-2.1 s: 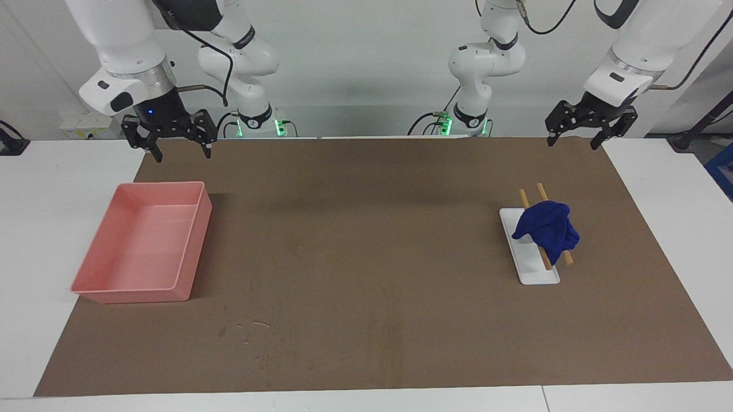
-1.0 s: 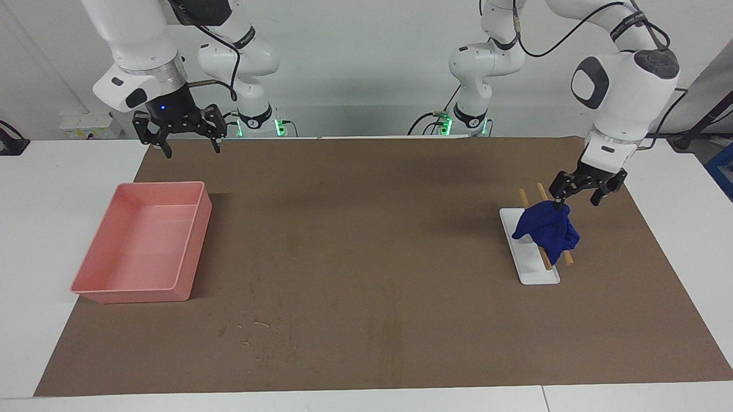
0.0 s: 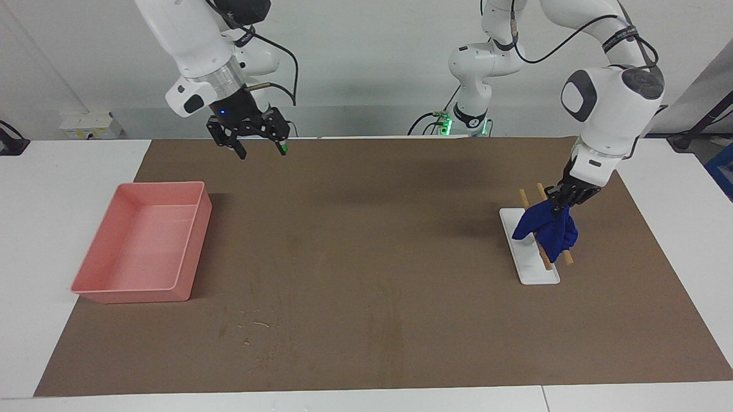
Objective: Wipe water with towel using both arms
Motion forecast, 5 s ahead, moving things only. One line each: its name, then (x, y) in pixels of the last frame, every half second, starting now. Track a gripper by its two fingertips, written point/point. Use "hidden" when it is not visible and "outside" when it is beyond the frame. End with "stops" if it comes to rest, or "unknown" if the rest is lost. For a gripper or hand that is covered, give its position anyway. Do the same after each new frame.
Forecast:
blue towel: (547, 228) (509, 210) (446, 194) (389, 193) (367, 193) (362, 199) (355, 193) (347, 186) (308, 215) (305, 232) (300, 247)
robot's left gripper: (557, 215)/(560, 214) (528, 197)/(529, 196) (463, 182)/(463, 179) (400, 181)/(400, 178) (370, 178)/(369, 176) (364, 185)/(363, 183) (363, 182)/(361, 179) (405, 193)/(405, 179) (457, 203)/(483, 194) (507, 185)/(546, 186) (541, 159)/(582, 161)
robot's right gripper: (244, 156)/(281, 152) (297, 155)/(321, 158) (342, 162)/(350, 173) (359, 178)/(361, 195) (357, 187)/(357, 205) (359, 197)/(361, 203) (360, 194)/(362, 196) (344, 186)/(349, 186) (305, 207)/(311, 205) (305, 227)/(310, 224) (292, 248)/(297, 245)

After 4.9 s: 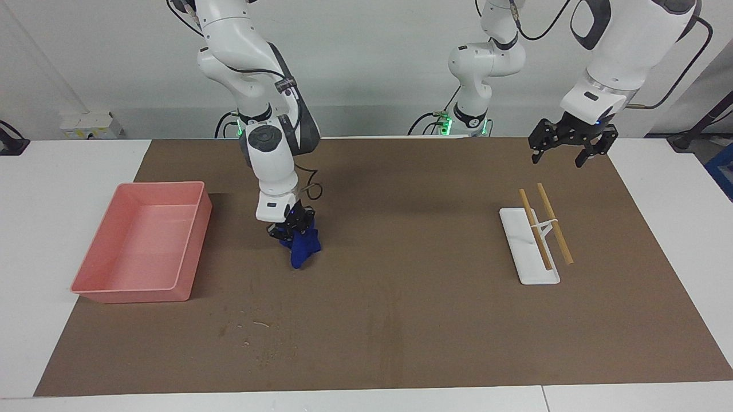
blue towel: (301, 244) (294, 261) (294, 279) (291, 290) (285, 295) (252, 259) (171, 222) (156, 238) (161, 244) stops
robot's left gripper: (538, 160)/(578, 163) (543, 153)/(583, 155) (542, 142)/(582, 144) stops
robot's right gripper: (295, 244)/(300, 242) (285, 263)/(290, 260) (285, 281)/(290, 278) (287, 290)/(292, 287) (277, 301)/(283, 297) (248, 256)/(254, 253) (158, 218)/(165, 215) (122, 218)/(145, 206) (121, 183)/(161, 166) (183, 143)/(224, 132) (192, 140)/(233, 130)

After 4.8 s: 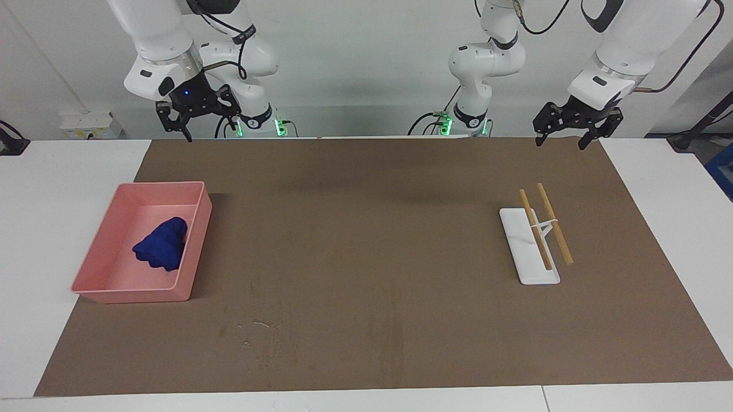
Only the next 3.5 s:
robot's right gripper: (192, 139)/(232, 128) (209, 139)/(250, 129) (200, 152)/(243, 141) (203, 152)/(245, 142) (198, 150)/(239, 141) (195, 151)/(237, 142) stops

